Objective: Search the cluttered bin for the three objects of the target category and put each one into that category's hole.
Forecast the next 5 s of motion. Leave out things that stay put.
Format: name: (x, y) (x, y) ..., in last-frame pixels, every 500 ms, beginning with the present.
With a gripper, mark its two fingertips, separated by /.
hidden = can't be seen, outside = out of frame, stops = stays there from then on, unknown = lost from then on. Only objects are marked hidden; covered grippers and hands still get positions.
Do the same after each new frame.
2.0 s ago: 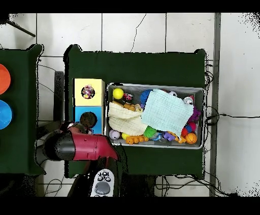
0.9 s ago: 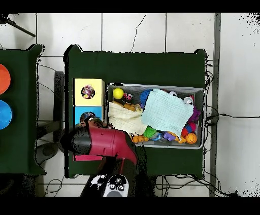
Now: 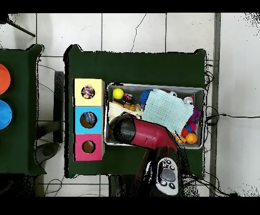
cream cloth: (127, 120) (127, 120) (126, 119) (127, 117) (128, 114) (133, 110) (136, 108) (136, 108) (137, 108) stops
light blue cloth: (167, 113) (167, 113) (166, 112) (168, 112) (170, 109) (173, 107) (174, 106) (174, 106) (174, 107) (173, 108) (173, 109)
gripper: (132, 116)/(139, 121) (131, 117)/(138, 121) (131, 115)/(137, 118) (133, 111)/(140, 114) (137, 110)/(144, 112) (145, 104)/(152, 106) (151, 103)/(158, 105) (151, 104)/(158, 105) (148, 105)/(155, 108) (142, 105)/(150, 108) (132, 107)/(140, 108)

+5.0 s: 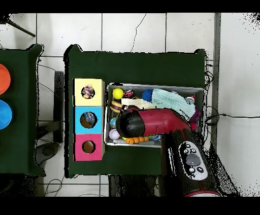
gripper: (134, 106)/(142, 107) (127, 118)/(135, 119) (129, 129)/(137, 130) (135, 132)/(142, 134) (141, 135)/(149, 137) (143, 135)/(150, 137) (144, 133)/(151, 135) (147, 131)/(154, 133) (149, 132)/(156, 133) (149, 132)/(156, 133) (151, 133)/(159, 134)

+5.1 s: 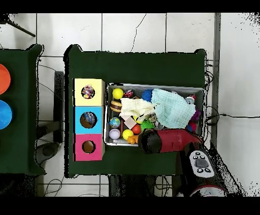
gripper: (152, 132)/(159, 134) (152, 132)/(160, 134) (154, 134)/(161, 136) (157, 136)/(165, 138) (162, 134)/(170, 136) (162, 129)/(170, 132) (162, 128)/(168, 131) (158, 130)/(165, 133) (158, 130)/(165, 133) (159, 134)/(166, 137) (160, 132)/(167, 135)

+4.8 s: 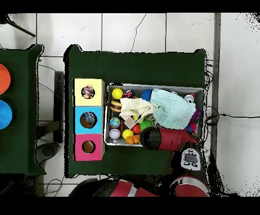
gripper: (160, 132)/(167, 135) (160, 131)/(166, 135) (157, 133)/(163, 137) (151, 141)/(157, 145) (151, 141)/(157, 145) (151, 141)/(157, 145) (155, 133)/(161, 138) (162, 127)/(169, 132) (162, 126)/(168, 131) (160, 126)/(166, 130) (159, 126)/(166, 130)

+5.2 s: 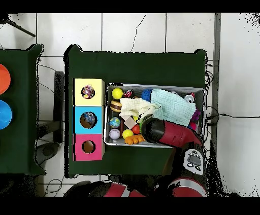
gripper: (159, 126)/(165, 130) (157, 128)/(163, 133) (157, 128)/(163, 133) (156, 128)/(163, 133) (155, 129)/(161, 133) (154, 129)/(160, 133) (156, 131)/(161, 134) (159, 133)/(159, 133) (159, 129)/(159, 129) (162, 120)/(162, 120) (163, 115)/(163, 115)

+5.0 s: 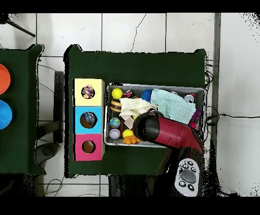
gripper: (162, 115)/(163, 116) (157, 114)/(164, 119) (145, 123)/(152, 127) (142, 131)/(149, 135) (143, 138)/(150, 141) (147, 138)/(153, 142) (151, 138)/(157, 142) (155, 137)/(161, 142) (155, 135)/(161, 139) (151, 132)/(157, 136) (151, 133)/(157, 137)

